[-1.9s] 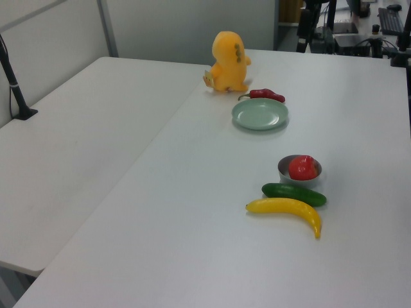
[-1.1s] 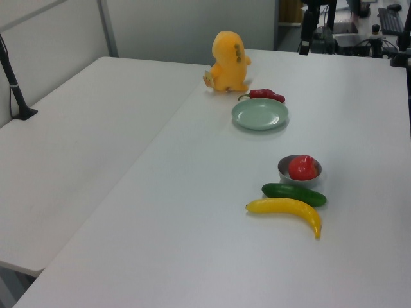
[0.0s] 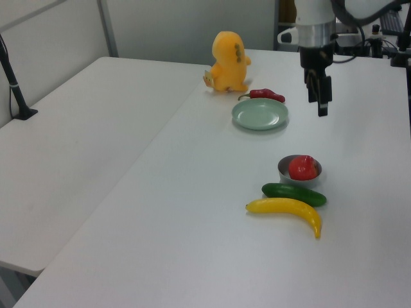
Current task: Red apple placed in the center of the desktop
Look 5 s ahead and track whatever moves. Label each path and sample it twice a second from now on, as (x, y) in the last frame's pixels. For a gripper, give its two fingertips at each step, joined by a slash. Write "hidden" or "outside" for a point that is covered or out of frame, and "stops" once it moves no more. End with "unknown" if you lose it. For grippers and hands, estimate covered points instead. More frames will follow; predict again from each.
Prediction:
red apple: (303, 169) (303, 169) (303, 169) (303, 169) (303, 169) (303, 169) (302, 168) (299, 162) (296, 146) (307, 115) (323, 103)
gripper: (313, 103)/(322, 116) (314, 130)/(325, 145) (305, 147)/(312, 164) (304, 153)/(308, 170) (304, 155)/(309, 172) (305, 159)/(309, 174) (305, 159)/(308, 173) (301, 154)/(304, 167) (299, 137)/(300, 150) (309, 106)/(308, 117) (330, 89)/(325, 97)

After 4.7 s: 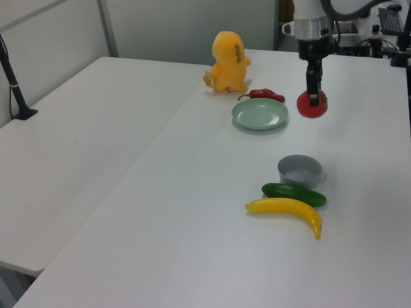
red apple: (312, 104) (328, 103) (327, 123) (325, 130) (322, 130) stops
gripper: (316, 96)/(314, 106) (334, 95)/(328, 102) (332, 117)/(324, 124) (330, 123)/(321, 130) (331, 121)/(319, 131) (328, 112)/(316, 121) (330, 67)/(319, 74) (344, 22)/(334, 26) (343, 25)/(332, 30) (322, 43)/(312, 52) (314, 40)/(309, 49)

